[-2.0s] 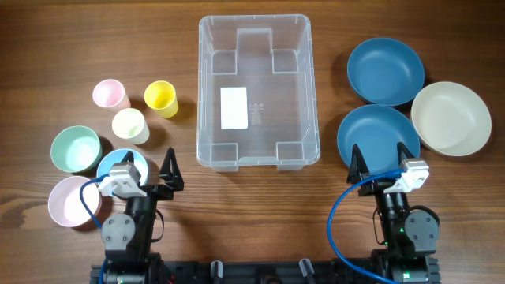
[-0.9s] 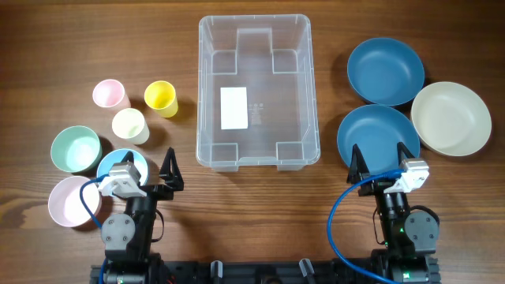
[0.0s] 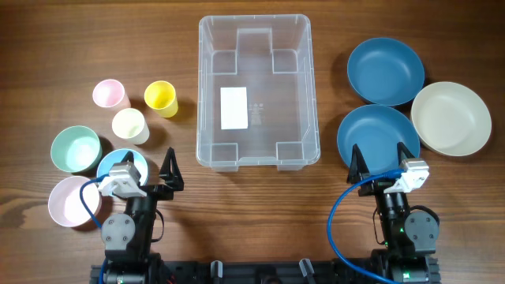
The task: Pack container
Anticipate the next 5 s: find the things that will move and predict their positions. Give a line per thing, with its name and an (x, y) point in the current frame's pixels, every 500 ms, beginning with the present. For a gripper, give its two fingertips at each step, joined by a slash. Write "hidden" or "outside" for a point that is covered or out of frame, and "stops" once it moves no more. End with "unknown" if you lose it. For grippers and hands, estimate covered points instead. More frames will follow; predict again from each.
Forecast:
robot's left gripper: (132, 152)/(170, 148) (132, 152)/(170, 148) (132, 152)/(170, 148) (132, 152)/(170, 148) (131, 151)/(169, 146) (132, 151)/(170, 146) (129, 147)/(167, 140) (128, 99)/(166, 87) (131, 84)/(171, 68) (129, 76)/(169, 60) (129, 73)/(169, 57)
robot's right gripper: (356, 145)/(397, 143) (356, 145)/(397, 143) (356, 145)/(397, 143) (356, 145)/(397, 143) (356, 145)/(397, 143) (356, 146)/(396, 144) (354, 147)/(394, 146) (354, 130)/(394, 133) (360, 119)/(401, 129) (440, 111)/(467, 148) (450, 133)/(464, 171)

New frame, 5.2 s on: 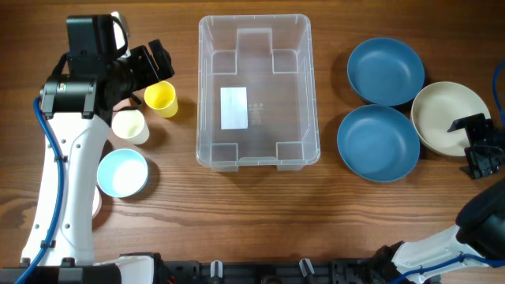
large cream bowl: (451, 118) (451, 118) (451, 118) (458, 109) (442, 80) (358, 50) (264, 51) (249, 80) stops
robot's left gripper: (129, 73)/(169, 57) (129, 73)/(169, 57) (129, 73)/(169, 57) (129, 73)/(169, 57) (129, 72)/(169, 57) (109, 83)/(147, 62) (98, 88)/(135, 64) stops
robot's right gripper: (451, 133)/(462, 167) (454, 138)/(461, 170) (454, 150)/(456, 160) (456, 154)/(456, 155) (490, 124)/(490, 125) (382, 62)/(382, 62) (298, 46)/(298, 46) (279, 56)/(290, 56) (443, 21)/(470, 46) (396, 94)/(418, 114) (394, 96)/(398, 100)

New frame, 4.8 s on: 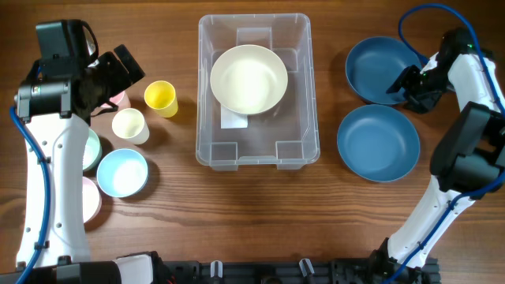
large dark blue bowl: (383, 70) (381, 63) (365, 57) (295, 60) (245, 64) (248, 74) stops
large dark blue bowl: (378, 143) (379, 147) (380, 151) (380, 151) (380, 151) (380, 151) (380, 151) (380, 151) (383, 134) (362, 68) (263, 59)
robot's right gripper: (389, 92)/(403, 105) (397, 97)/(397, 97) (416, 64)/(416, 64) (307, 35)/(307, 35) (276, 58)/(290, 60) (441, 52)/(459, 76) (430, 140)/(449, 169) (395, 165)/(411, 193) (398, 167)/(398, 167) (399, 78)/(399, 78) (291, 58)/(291, 58)

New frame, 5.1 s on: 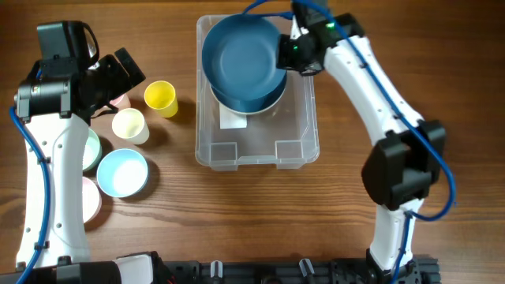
large dark blue bowl: (244, 58) (247, 59) (249, 77) stops
yellow cup: (161, 99) (161, 99) (161, 99) (161, 99) (161, 99) (161, 99) (161, 98) (161, 98) (196, 101) (282, 110) (286, 129)
robot's left gripper: (98, 94)/(136, 69) (99, 94)/(136, 70) (114, 92)/(154, 73) (133, 101)/(171, 87) (145, 100)/(180, 86) (157, 92)/(193, 82) (168, 96)/(185, 92) (175, 94)/(175, 94) (168, 64)/(168, 64) (291, 101)/(291, 101) (300, 124)/(300, 124)
robot's right gripper: (284, 59)/(284, 59) (281, 51)/(294, 52) (362, 50)/(395, 61) (376, 70)/(408, 81) (376, 70)/(408, 81) (376, 70)/(408, 81) (377, 71)/(408, 82) (377, 71)/(408, 82) (377, 69)/(408, 80) (409, 74)/(438, 90) (408, 74)/(437, 90)

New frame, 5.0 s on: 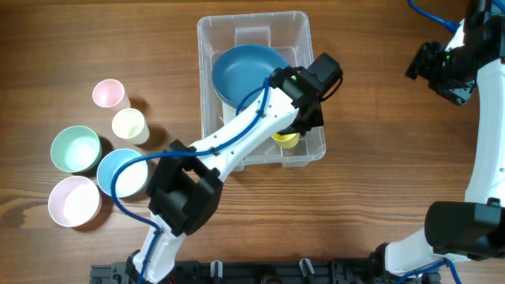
yellow cup: (286, 129) (282, 132) (280, 132) (274, 135) stops
cream cup: (130, 126) (130, 126) hidden (130, 126) (130, 126) (130, 127) (130, 132) (168, 132) (217, 132) (266, 132) (276, 130)
robot's left gripper: (300, 124)/(300, 124) (291, 123)/(303, 121) (172, 69)/(194, 55) (145, 72)/(168, 56) (126, 109)/(150, 94) (128, 136)/(148, 121) (141, 127)/(144, 125) (167, 93)/(167, 93) (286, 105)/(286, 105) (279, 119)/(301, 119) (147, 64)/(173, 46)
robot's right gripper: (408, 74)/(437, 90) (407, 76)/(435, 91) (340, 121)/(358, 125) (317, 131)/(337, 133) (368, 107)/(395, 116) (367, 113)/(394, 121) (367, 114)/(394, 122) (367, 114)/(394, 122) (380, 115)/(406, 126) stops

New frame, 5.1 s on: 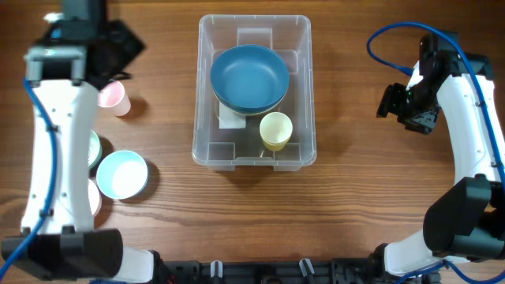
pink cup: (111, 97) (113, 98) (121, 95) (131, 91) hidden hidden (276, 127) stops
small light blue bowl: (122, 174) (122, 174) (122, 174) (122, 174) (122, 174) (122, 174) (122, 174) (122, 173) (122, 170) (122, 168) (142, 120)
robot's left gripper: (107, 66)/(130, 44) (113, 99)/(132, 80) (127, 96)/(127, 96) (182, 68)/(182, 68) (286, 113)/(286, 113) (272, 120)/(305, 117) (91, 118)/(130, 83) (113, 167)/(141, 137) (128, 176)/(155, 151) (143, 164)/(143, 164) (197, 95)/(197, 95)

